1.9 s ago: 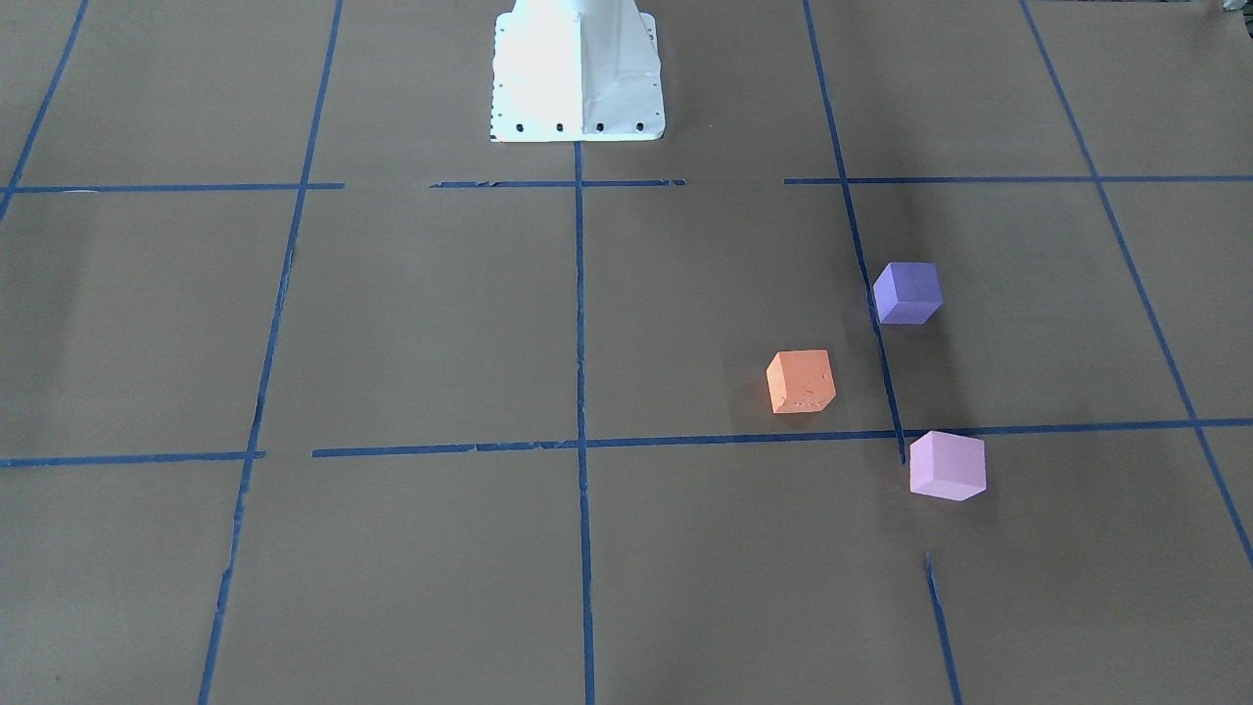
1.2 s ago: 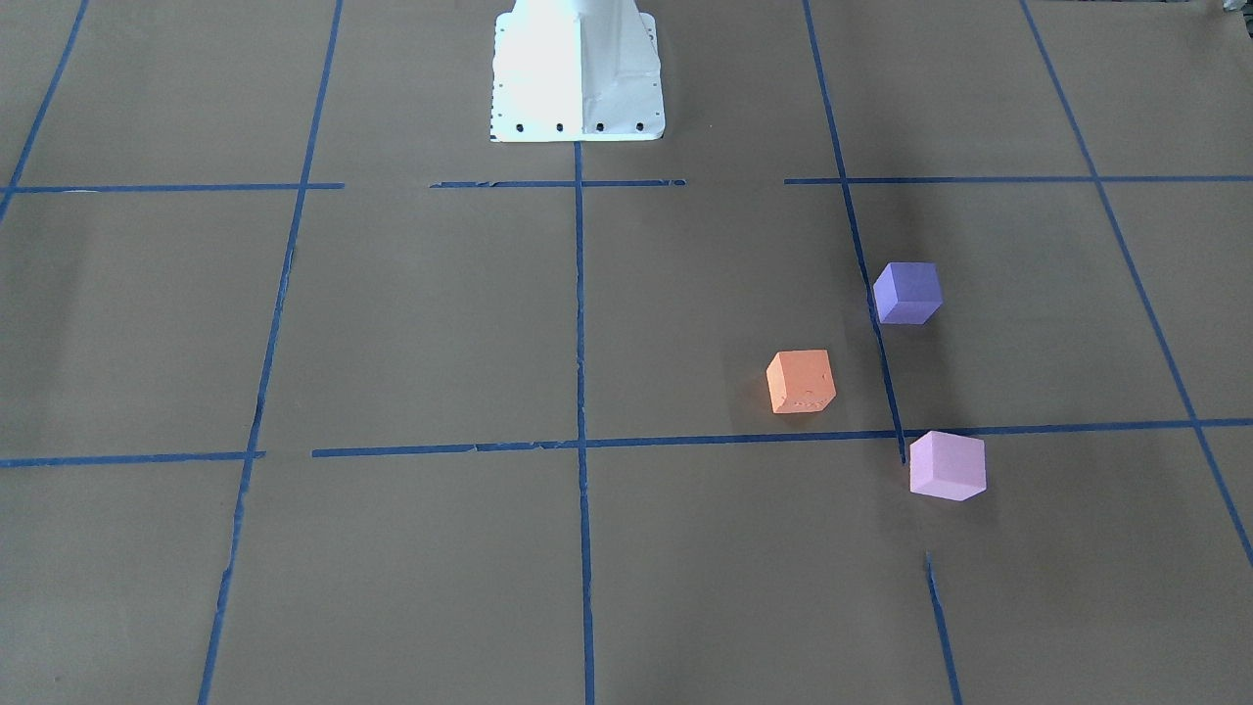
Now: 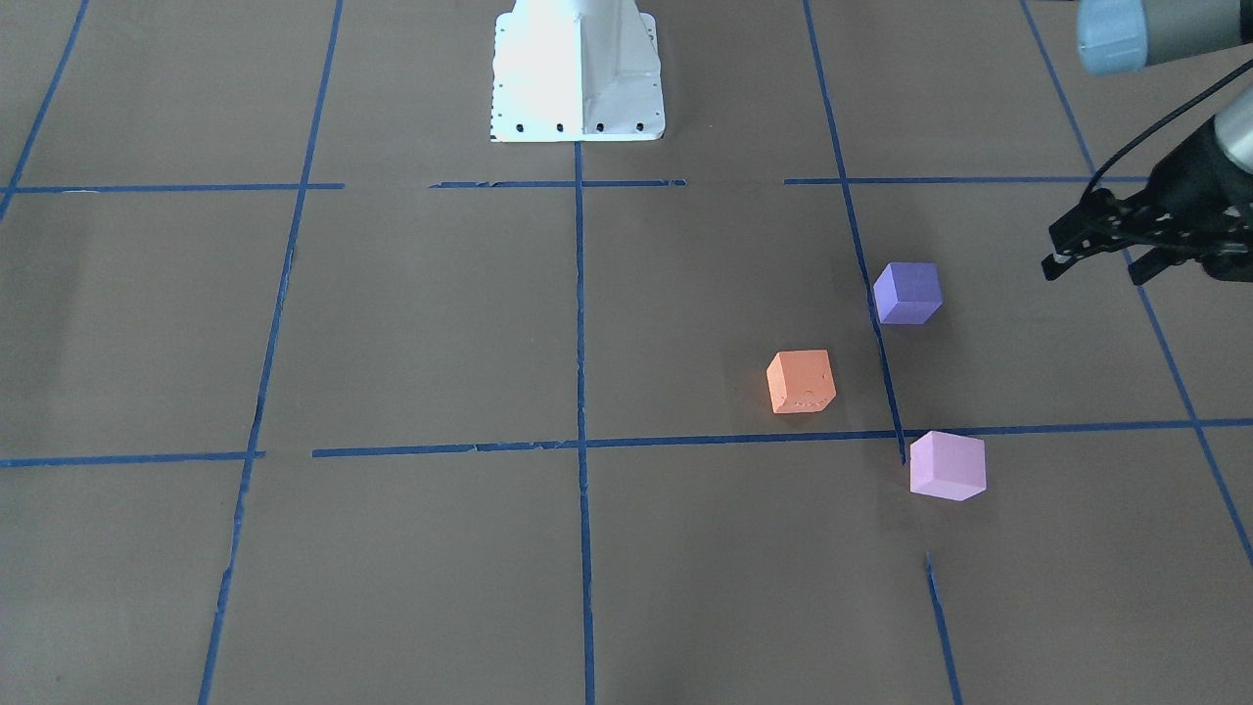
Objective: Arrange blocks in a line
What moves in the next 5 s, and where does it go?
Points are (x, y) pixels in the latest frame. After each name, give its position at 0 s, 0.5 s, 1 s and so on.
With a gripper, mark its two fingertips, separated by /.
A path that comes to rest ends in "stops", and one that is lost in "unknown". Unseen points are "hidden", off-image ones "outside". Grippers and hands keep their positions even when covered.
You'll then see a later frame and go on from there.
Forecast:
orange block: (801, 382) (801, 382) (801, 382) (801, 382) (801, 382) (801, 382) (801, 382) (801, 382) (806, 379) (860, 351) (914, 323)
robot's left gripper: (1131, 278)/(1050, 272) (950, 314)/(877, 309) (875, 338)/(805, 333) (857, 373)/(788, 370) (852, 381)/(783, 379) (839, 378)/(770, 378) (837, 379)/(770, 379) (830, 381)/(765, 381) (823, 386)/(779, 387) (863, 378)/(820, 379) (941, 317)/(892, 319)

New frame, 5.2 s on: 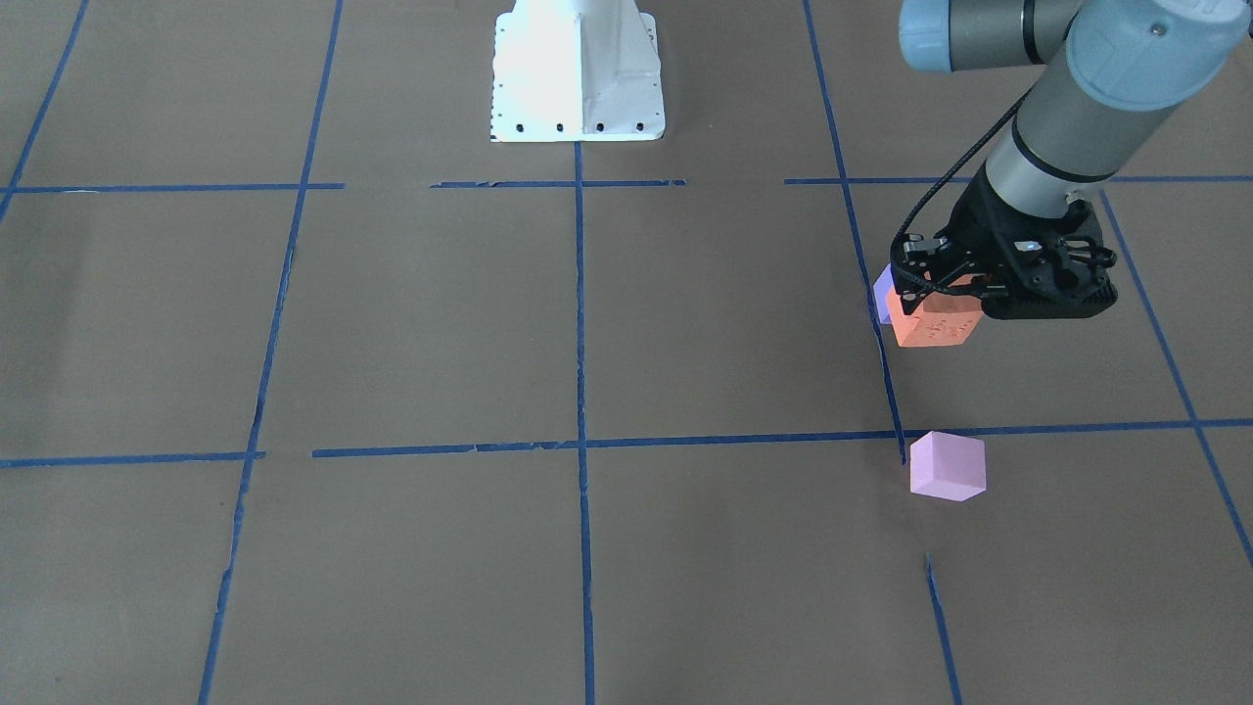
orange block: (934, 313) (942, 330) (951, 346) (956, 361) (951, 371) (946, 378) (941, 379) stops
robot's left gripper: (958, 307)/(908, 307) (1008, 305)/(959, 301) (1001, 332)/(956, 330) (972, 360)/(931, 359) (966, 372)/(926, 371) (965, 380)/(926, 379) (958, 381)/(919, 380) (952, 380)/(914, 379) (960, 380)/(907, 378) (968, 379)/(902, 376) (1023, 386)/(952, 382)

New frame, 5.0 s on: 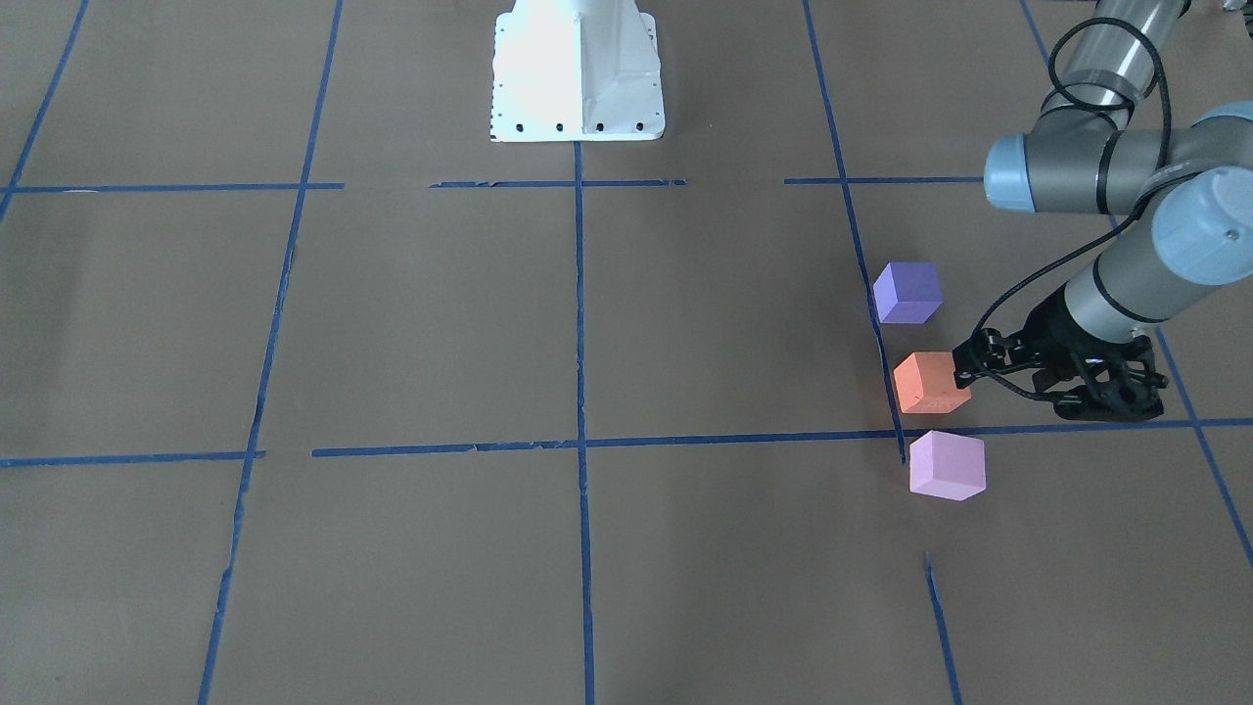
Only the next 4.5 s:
robot's left gripper: (1031, 385)/(959, 381) (1206, 345)/(1117, 337) outside outside outside outside stops

